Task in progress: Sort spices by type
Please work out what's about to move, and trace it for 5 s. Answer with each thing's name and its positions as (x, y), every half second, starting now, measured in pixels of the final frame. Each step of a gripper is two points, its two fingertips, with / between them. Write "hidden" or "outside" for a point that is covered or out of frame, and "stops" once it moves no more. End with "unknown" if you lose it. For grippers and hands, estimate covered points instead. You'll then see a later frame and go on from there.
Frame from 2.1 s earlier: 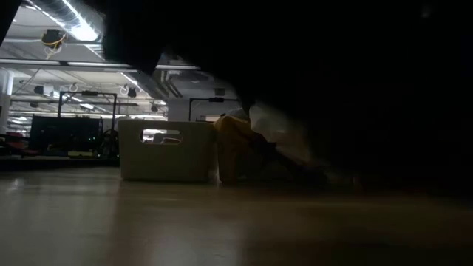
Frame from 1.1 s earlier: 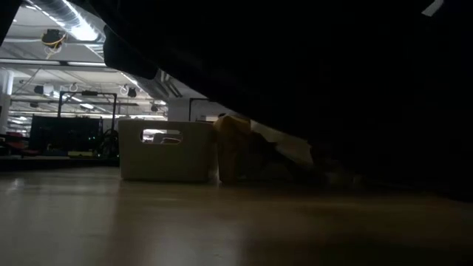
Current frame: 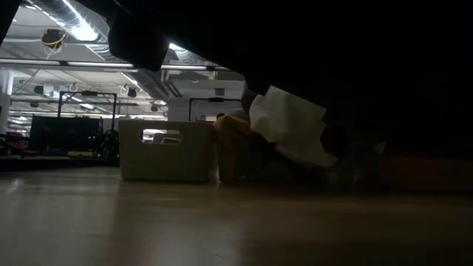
robot's left gripper: outside outside outside outside (424, 24)/(424, 23) (340, 32)/(340, 32) outside (103, 1)/(102, 0) (92, 1)/(92, 1) (91, 24)/(91, 23) (101, 39)/(101, 39)

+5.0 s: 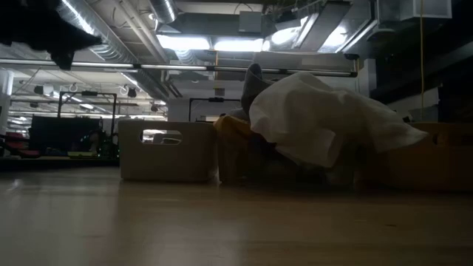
robot's left gripper: (101, 39)/(101, 39) (105, 60)/(105, 59) stops

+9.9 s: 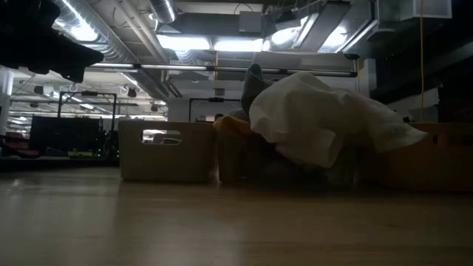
robot's right gripper: outside outside outside outside outside outside outside/(332, 9) (387, 9)/(375, 27) (402, 14)/(385, 35) (390, 57)/(376, 72) (391, 69)/(374, 80)

